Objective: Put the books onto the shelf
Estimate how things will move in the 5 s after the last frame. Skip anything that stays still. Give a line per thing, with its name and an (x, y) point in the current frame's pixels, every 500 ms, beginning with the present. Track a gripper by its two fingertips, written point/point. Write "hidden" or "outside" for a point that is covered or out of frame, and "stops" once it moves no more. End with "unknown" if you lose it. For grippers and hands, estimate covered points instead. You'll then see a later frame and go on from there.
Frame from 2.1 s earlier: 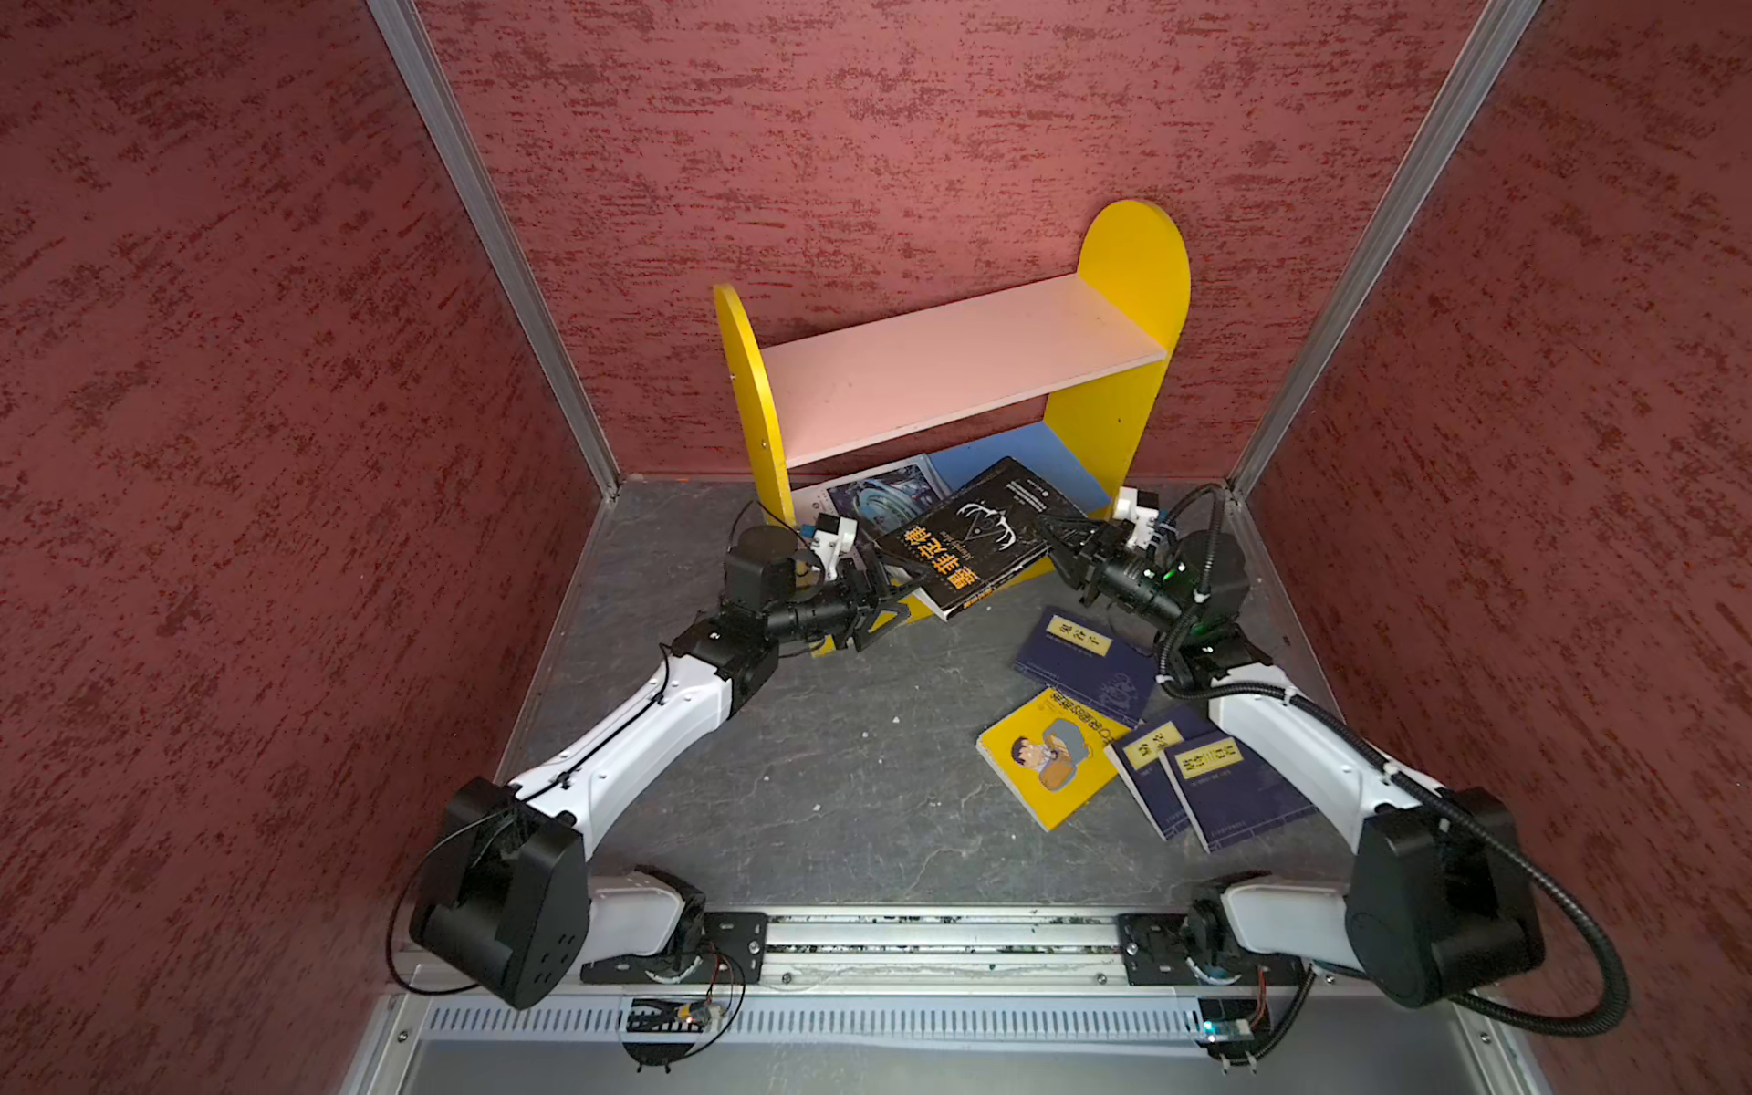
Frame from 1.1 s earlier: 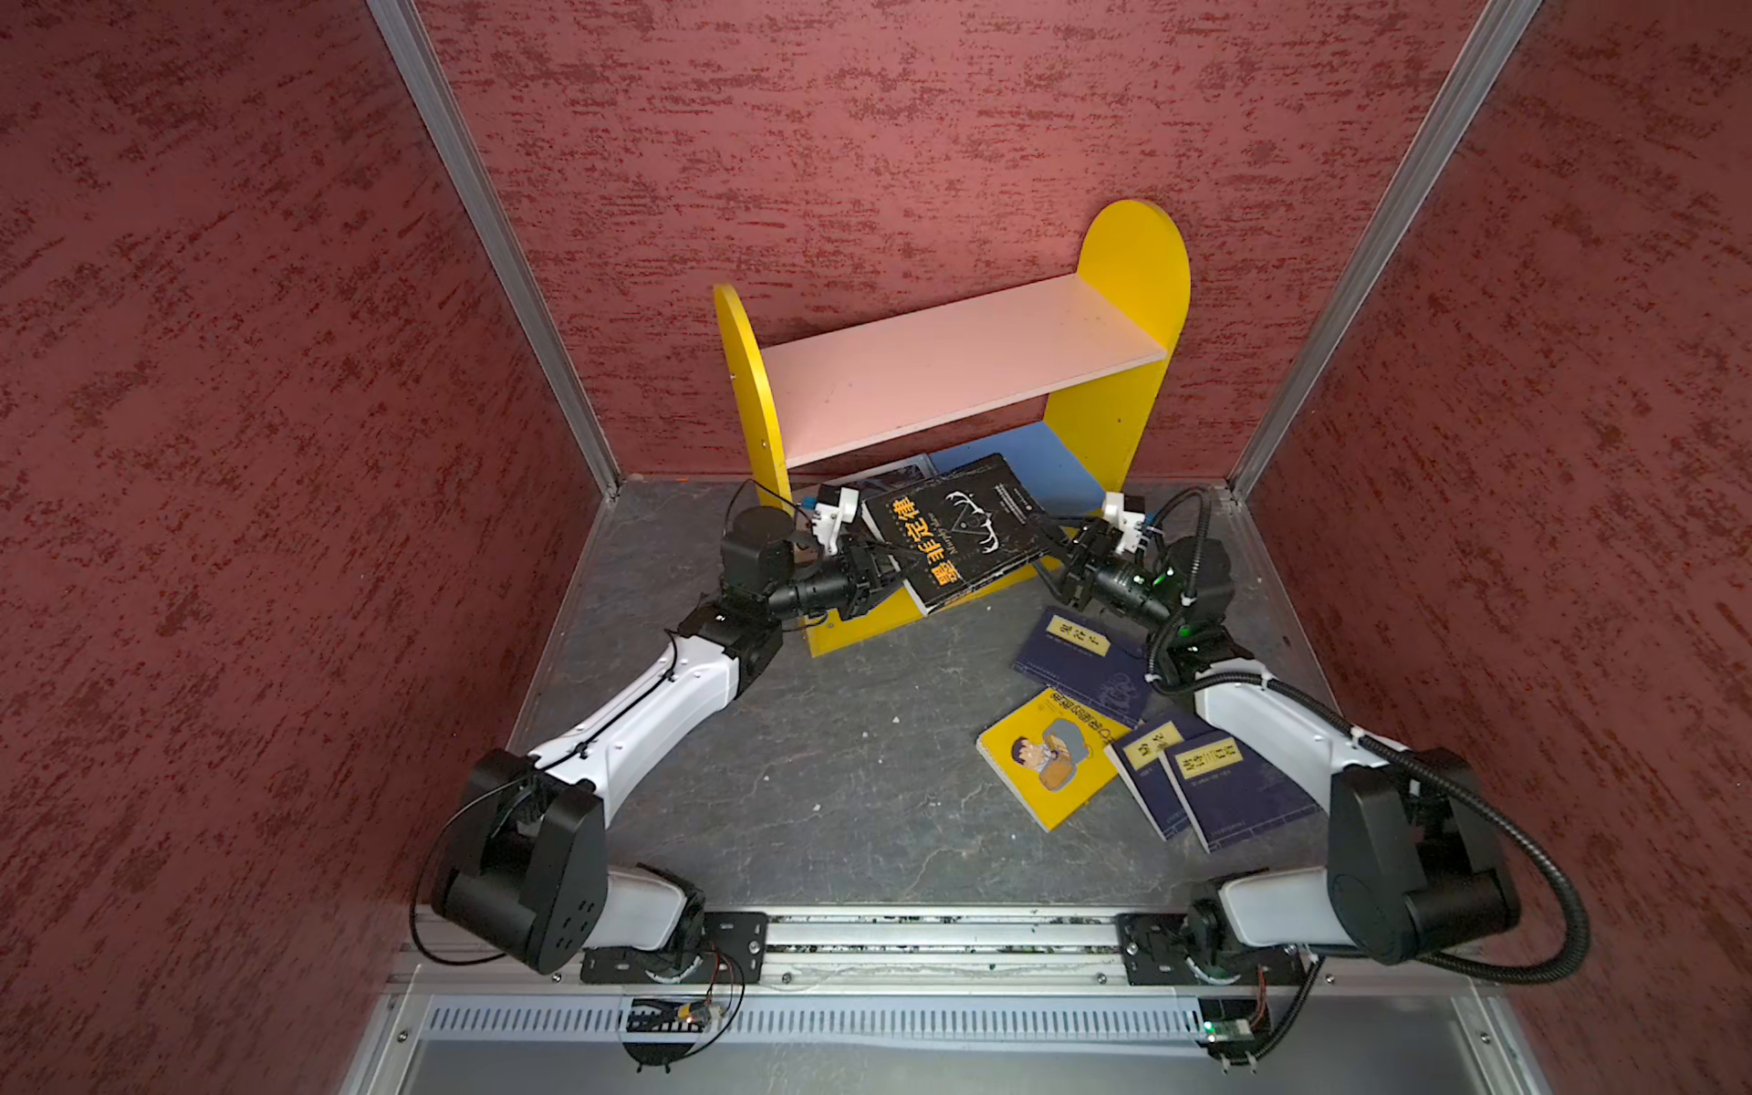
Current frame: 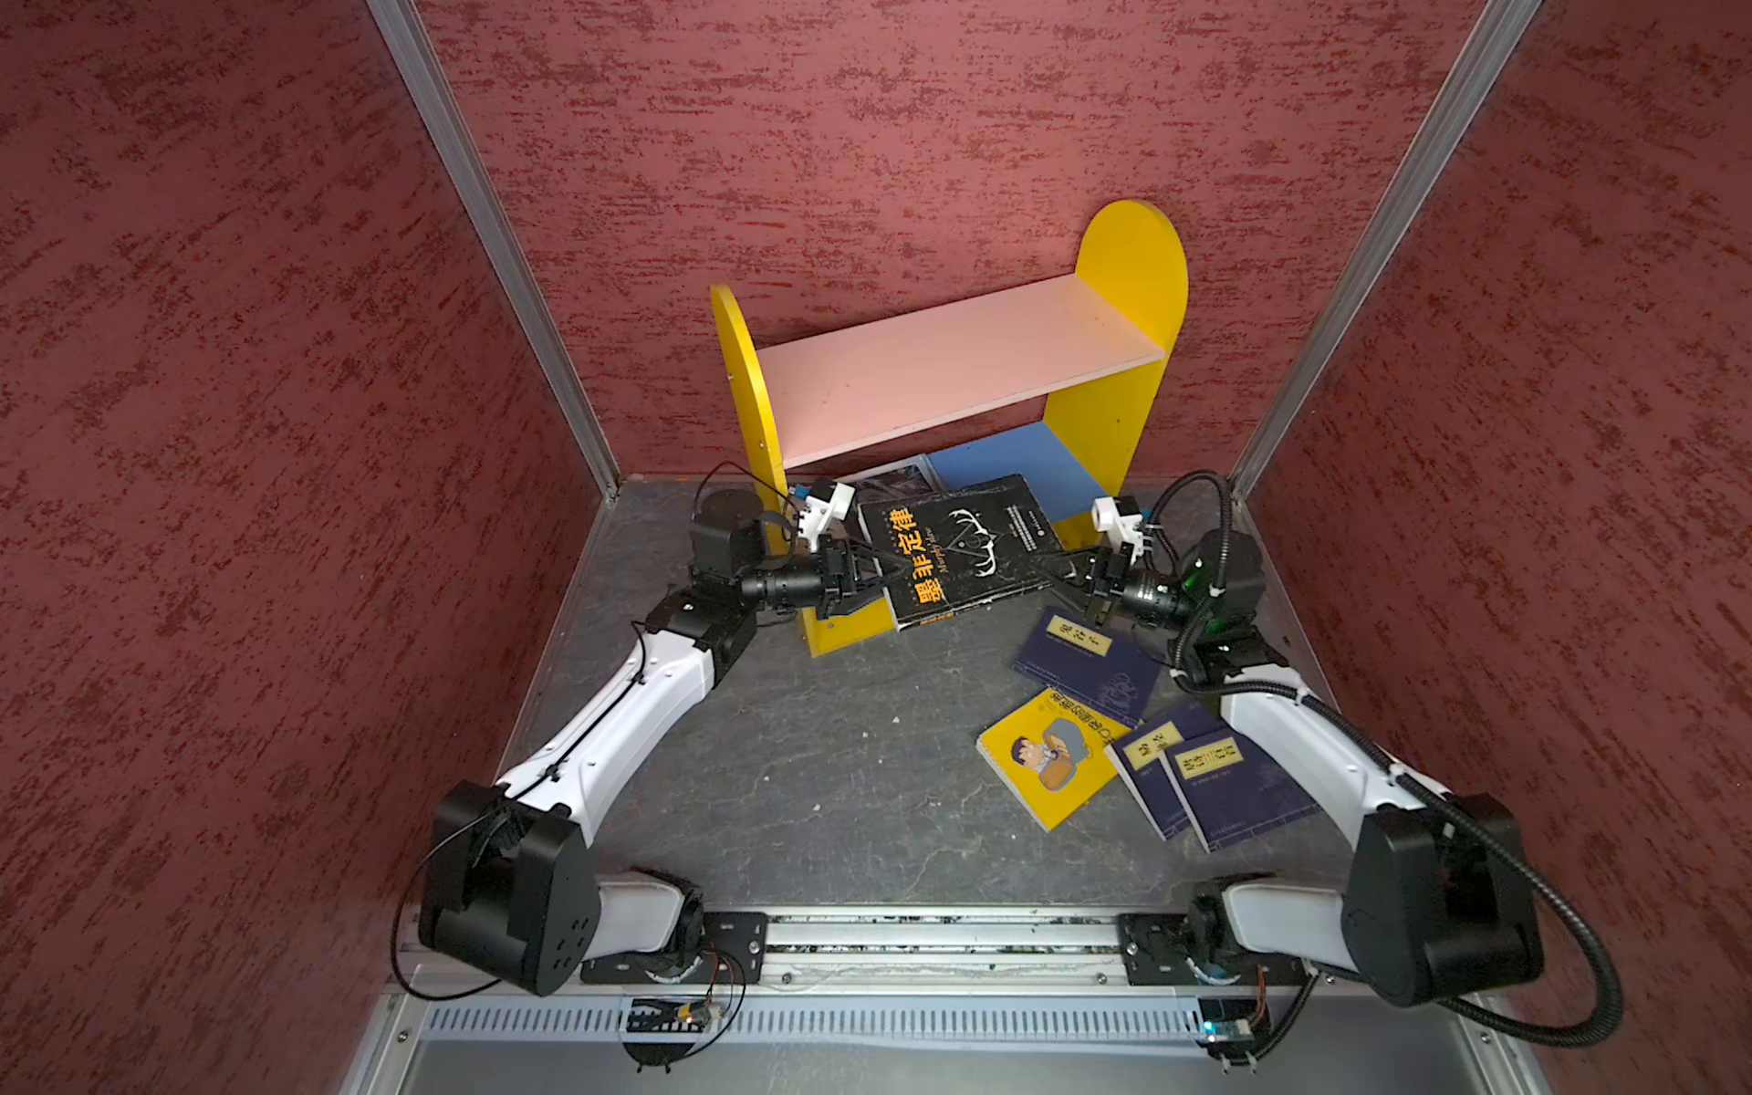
black book with orange title: (961, 547) (972, 531) (925, 504) (891, 512) (871, 512) stops
robot's left gripper: (904, 573)/(910, 565) (831, 512)/(863, 507) (718, 561)/(775, 542) (718, 606)/(778, 583) (724, 597)/(783, 575) (733, 592)/(791, 570) (766, 586)/(826, 565) (774, 602)/(833, 575) stops
robot's right gripper: (1031, 559)/(1030, 564) (1037, 535)/(1036, 540) (991, 500)/(992, 505) (925, 510)/(927, 515) (920, 506)/(922, 510) (916, 512)/(918, 515) (915, 516)/(917, 520) (915, 520)/(916, 524) (913, 522)/(919, 532) (931, 499)/(943, 513) (935, 504)/(943, 511)

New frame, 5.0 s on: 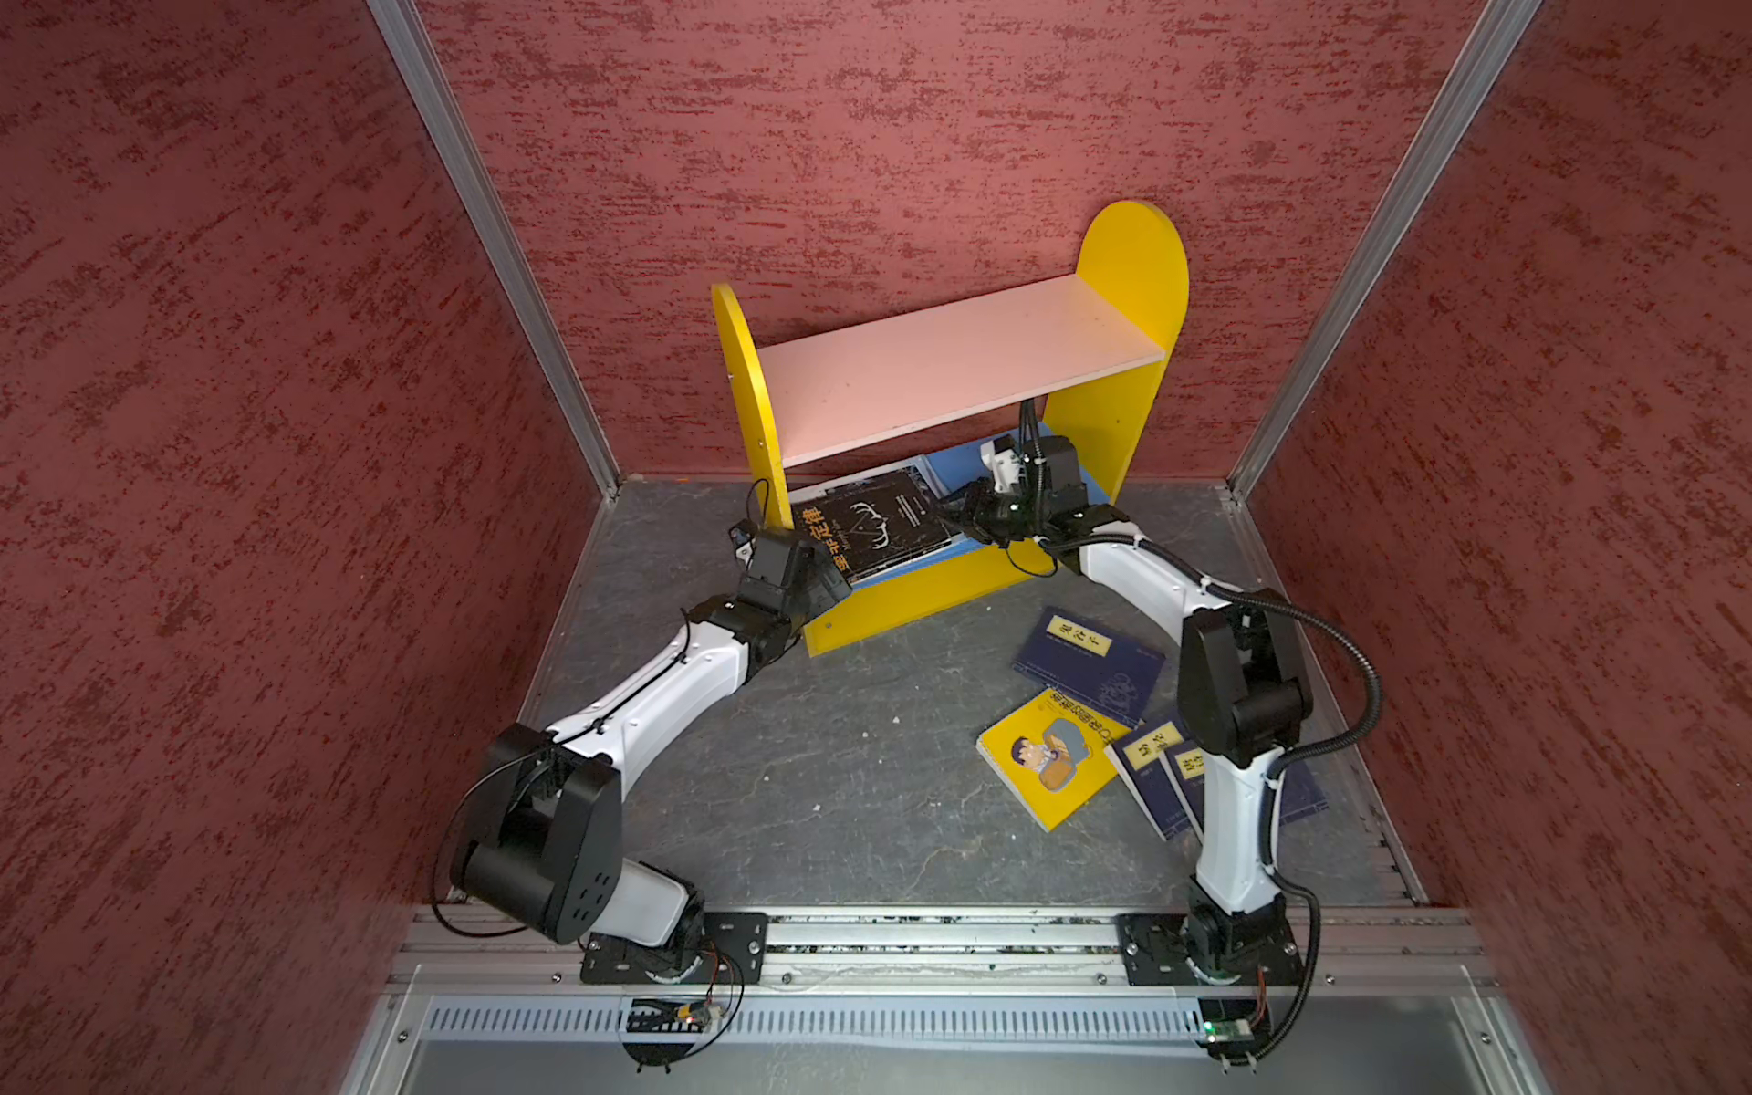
robot's left gripper: (779, 607)/(834, 572) (785, 570)/(841, 540) (775, 564)/(832, 536) (774, 570)/(830, 540) (772, 579)/(828, 550) (856, 646)/(922, 651) (916, 677)/(979, 700) (925, 684)/(988, 707) (926, 674)/(989, 694) (917, 669)/(981, 688) (908, 669)/(974, 687)
robot's right gripper: (934, 505)/(942, 512) (960, 500)/(982, 509) (959, 511)/(981, 518) (952, 516)/(966, 520) (948, 515)/(970, 521) (1044, 550)/(1089, 572) (1082, 650)/(1123, 689) (1076, 729)/(1121, 780) (1082, 729)/(1131, 776) (1087, 670)/(1142, 704) (1072, 664)/(1128, 690)

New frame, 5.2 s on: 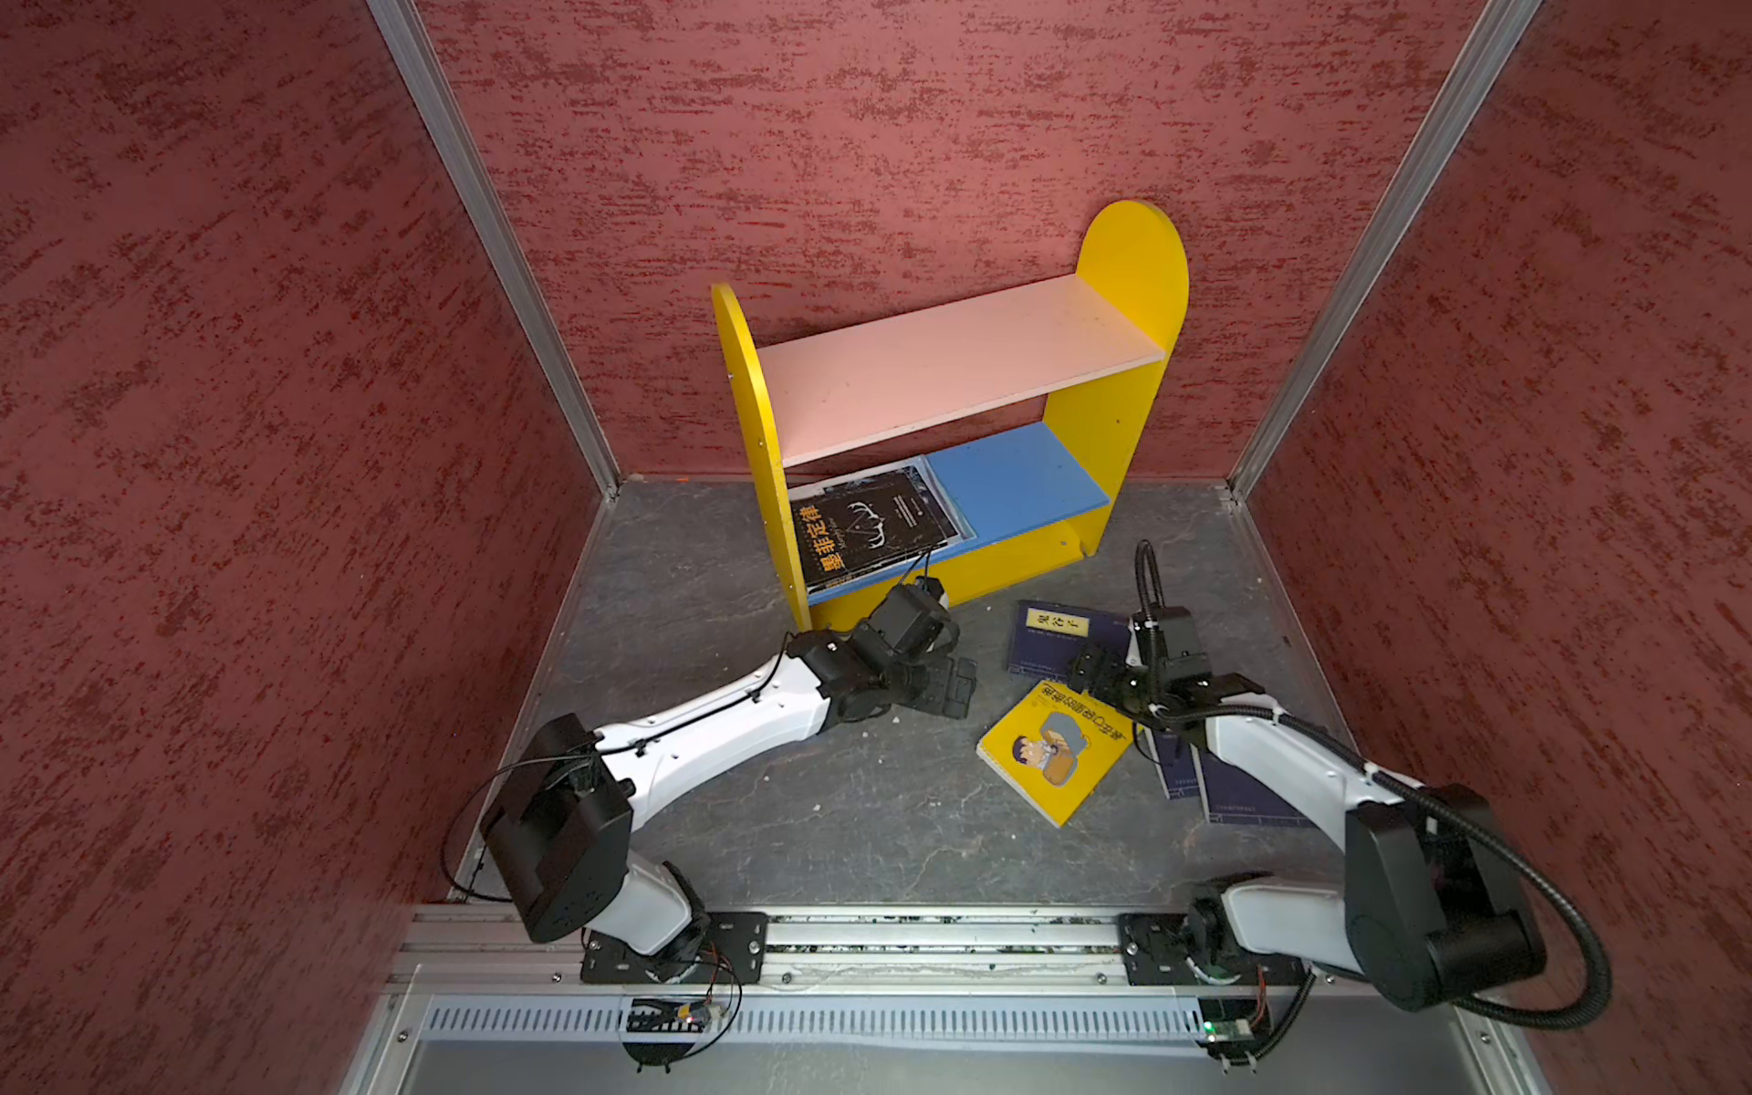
yellow cartoon book: (1057, 747) (1057, 747) (1048, 748) (1035, 750) (994, 748) (953, 746) (930, 739) (920, 729) (917, 717) (908, 692) (902, 677)
navy book with yellow label: (1070, 646) (1066, 642) (1054, 641) (1035, 641) stops
robot's left gripper: (907, 668)/(972, 686) (901, 666)/(968, 683) (917, 699)/(979, 717) (939, 774)/(999, 795) (897, 756)/(961, 769) (838, 740)/(899, 735) (843, 749)/(888, 737) (847, 731)/(873, 720) (854, 717)/(856, 716) (849, 681)/(850, 680) (854, 677)/(855, 676)
robot's right gripper: (1067, 669)/(1122, 696) (1077, 671)/(1135, 697) (1060, 670)/(1116, 694) (1030, 677)/(1083, 700) (992, 700)/(1040, 718) (965, 721)/(1009, 736) (961, 712)/(991, 719) (951, 701)/(975, 705) (941, 691)/(973, 697) (983, 657)/(1017, 695) (979, 666)/(995, 714)

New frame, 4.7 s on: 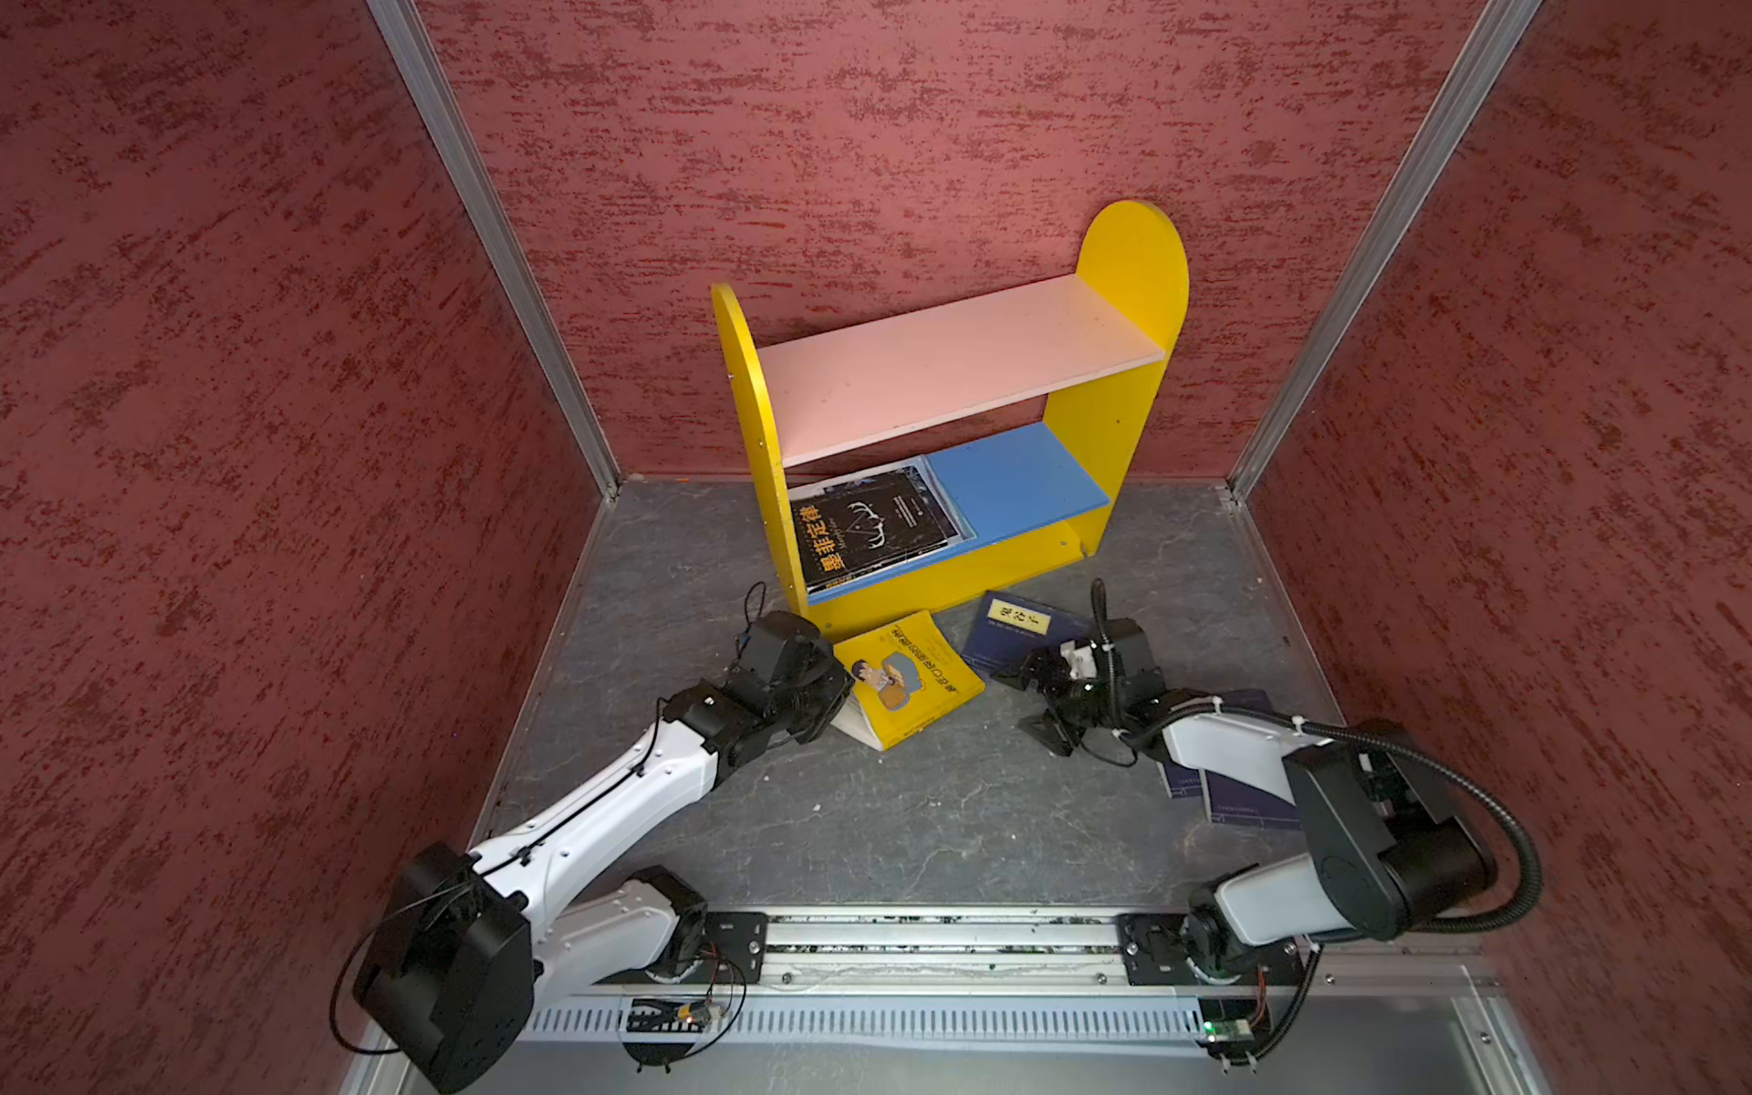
yellow cartoon book: (901, 679) (903, 676) (901, 679) (912, 657) (953, 591) (964, 536) (958, 512) (951, 507) (948, 531) (941, 537) (941, 510)
robot's left gripper: (851, 682)/(851, 681) (855, 678)/(855, 677) (846, 690)/(851, 679) (804, 723)/(830, 660) (824, 675)/(849, 621) (874, 606)/(890, 563) (900, 585)/(911, 553) (904, 555)/(907, 550) (895, 567)/(898, 563) (881, 568)/(884, 564) (813, 540)/(840, 516)
robot's right gripper: (990, 676)/(1017, 723) (956, 665)/(968, 709) (947, 666)/(948, 674) (955, 629)/(957, 635) (1003, 576)/(1006, 581) (1016, 514)/(1017, 520) (1014, 491)/(1014, 497) (1009, 499)/(1008, 506) (1008, 510)/(1005, 537) (1005, 532)/(1004, 539) (1007, 495)/(1007, 501)

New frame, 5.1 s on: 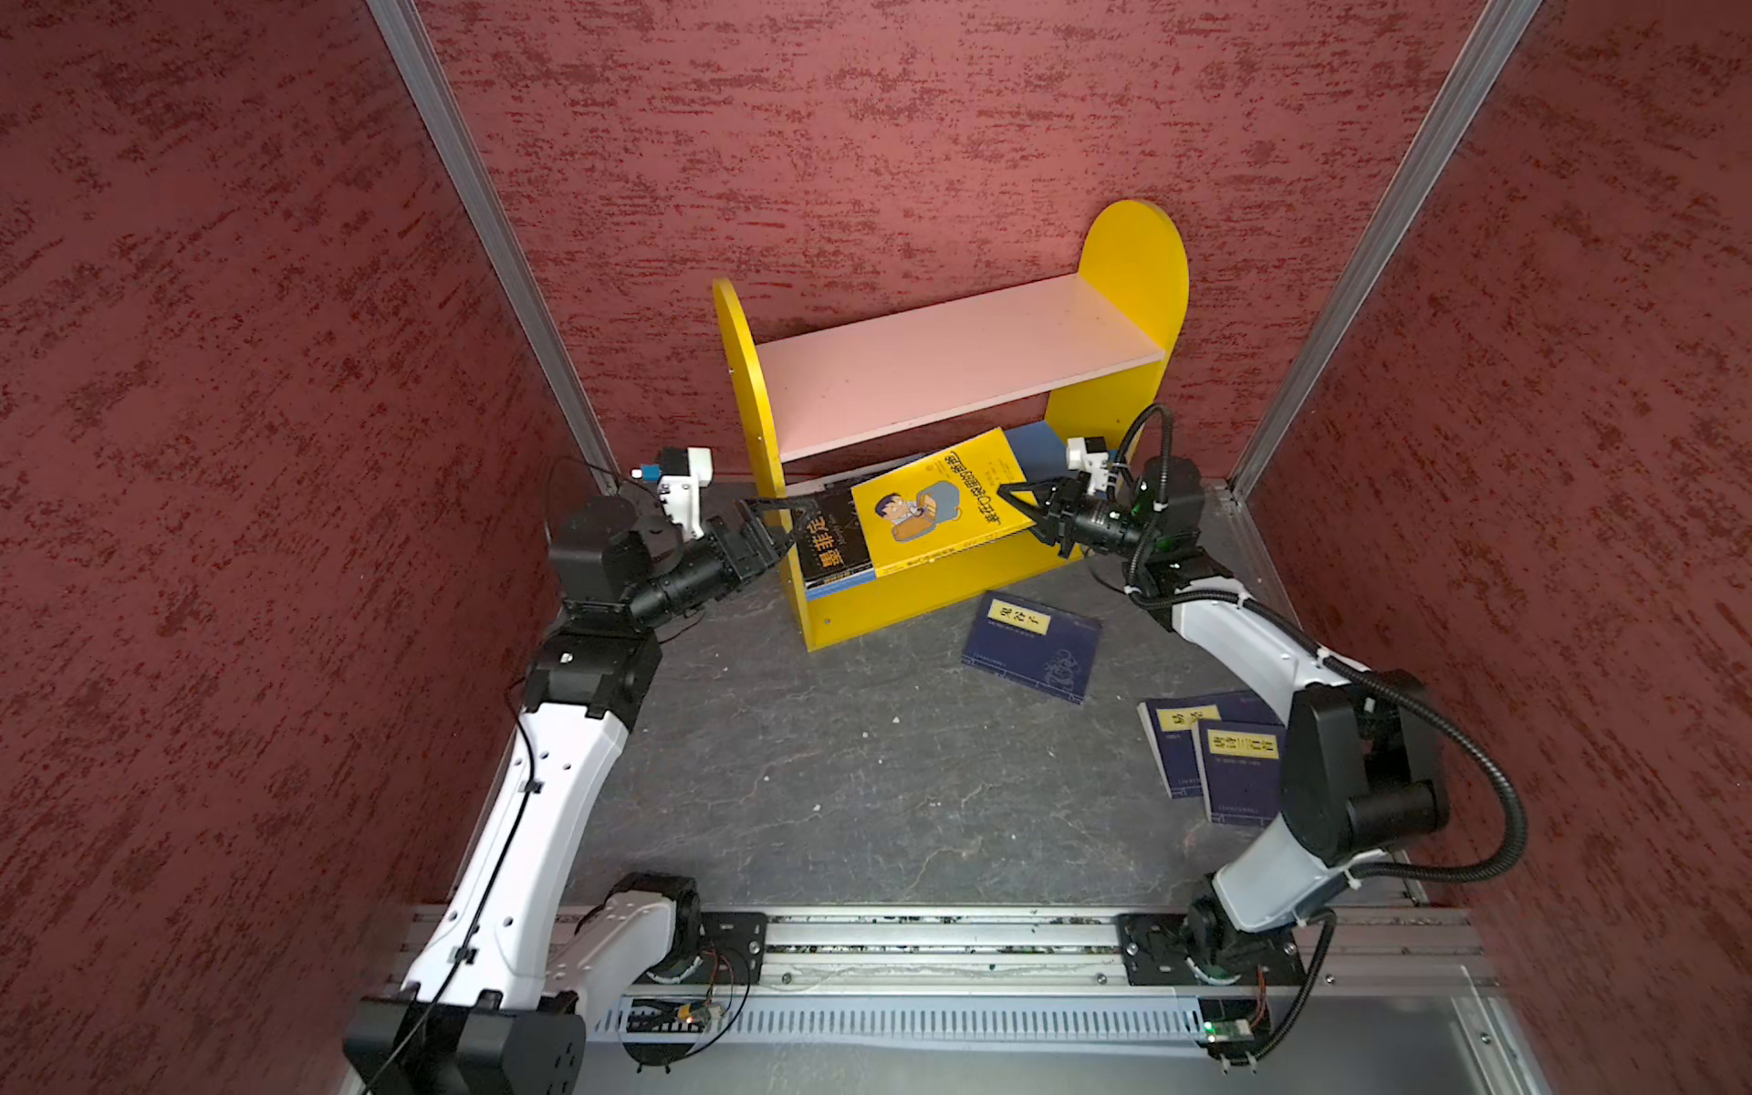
yellow cartoon book: (942, 504) (906, 499) (876, 503) (866, 508) stops
robot's left gripper: (786, 531)/(816, 506) (681, 578)/(724, 536) (666, 591)/(707, 545) (670, 594)/(709, 547) (705, 590)/(750, 553) (745, 589)/(795, 559) (774, 590)/(830, 560) stops
robot's right gripper: (1003, 488)/(1003, 494) (953, 484)/(954, 490) (926, 484)/(928, 489) (917, 491)/(918, 496) (912, 494)/(913, 499) (909, 497)/(911, 501) (909, 499)/(911, 503) (908, 501)/(912, 507) (913, 486)/(932, 500) (926, 498)/(939, 505) (920, 504)/(932, 509)

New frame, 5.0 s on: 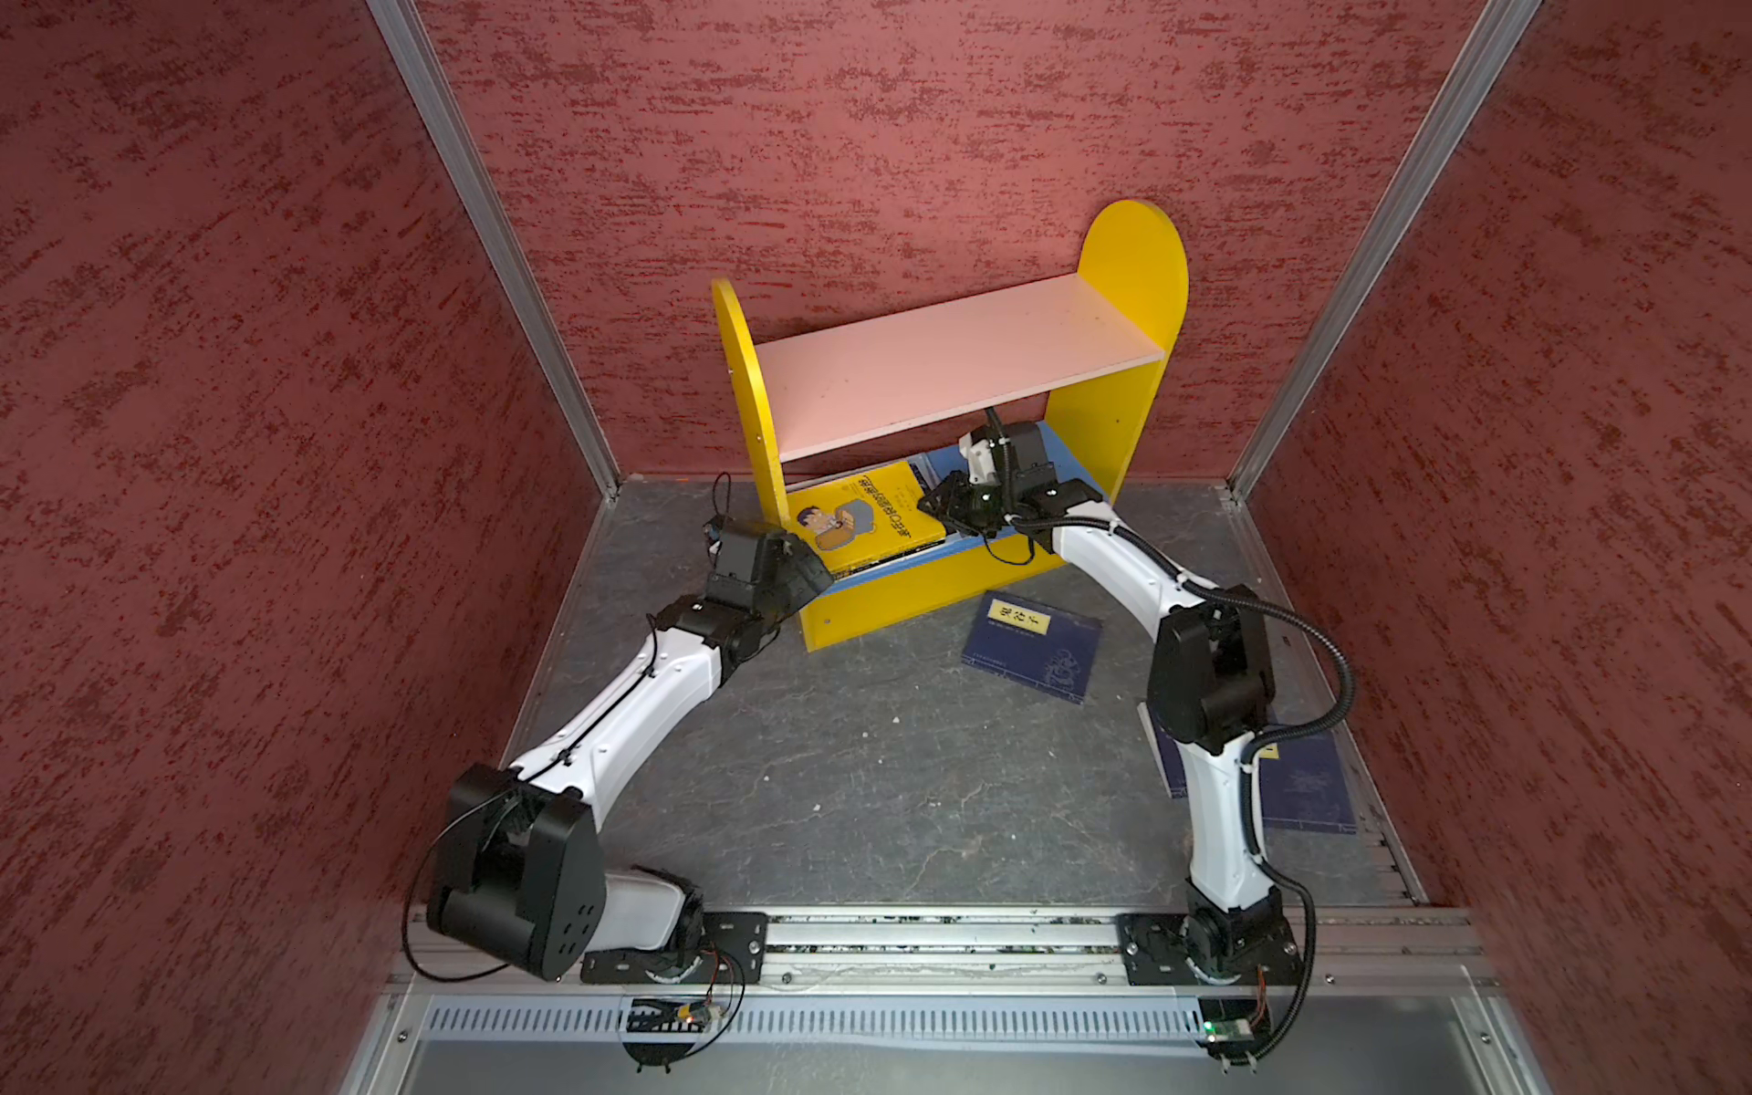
robot's left gripper: (766, 601)/(817, 561) (791, 566)/(847, 542) (860, 615)/(923, 614) (915, 649)/(976, 663) (951, 648)/(1008, 663) (958, 651)/(1010, 662) (961, 665)/(989, 668) (978, 649)/(980, 649) (987, 645)/(988, 645) (979, 631)/(980, 631) (989, 629)/(990, 629)
robot's right gripper: (920, 504)/(932, 509) (942, 508)/(979, 522) (1079, 539)/(1125, 573) (1073, 592)/(1117, 628) (1065, 621)/(1103, 651) (1057, 627)/(1082, 644) (1046, 622)/(1071, 636) (1040, 618)/(1069, 636) (1080, 611)/(1111, 653) (1093, 682)/(1103, 734) (1076, 651)/(1073, 698)

